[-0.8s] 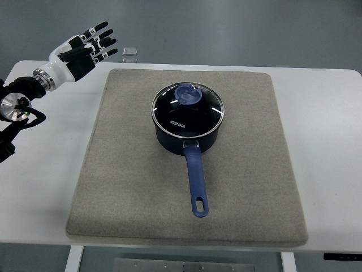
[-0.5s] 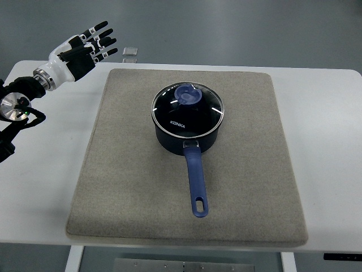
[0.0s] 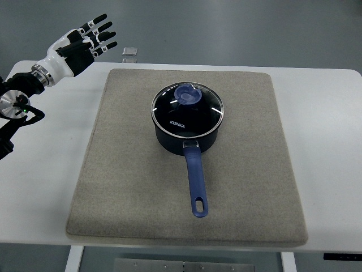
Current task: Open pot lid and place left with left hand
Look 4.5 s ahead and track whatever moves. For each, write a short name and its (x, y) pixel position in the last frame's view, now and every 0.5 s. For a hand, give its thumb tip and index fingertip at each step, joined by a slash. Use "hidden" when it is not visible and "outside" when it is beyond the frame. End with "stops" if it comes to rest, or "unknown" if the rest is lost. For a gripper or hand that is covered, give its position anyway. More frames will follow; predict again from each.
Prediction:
white and black robot hand: (110, 34)/(106, 16) (123, 57)/(130, 27) (136, 80)/(155, 38) (150, 95)/(180, 53) (164, 106)/(204, 72) (176, 114)/(211, 87) (179, 115)/(208, 95) (180, 113)/(204, 95) (182, 110)/(203, 94) (183, 109)/(202, 93)

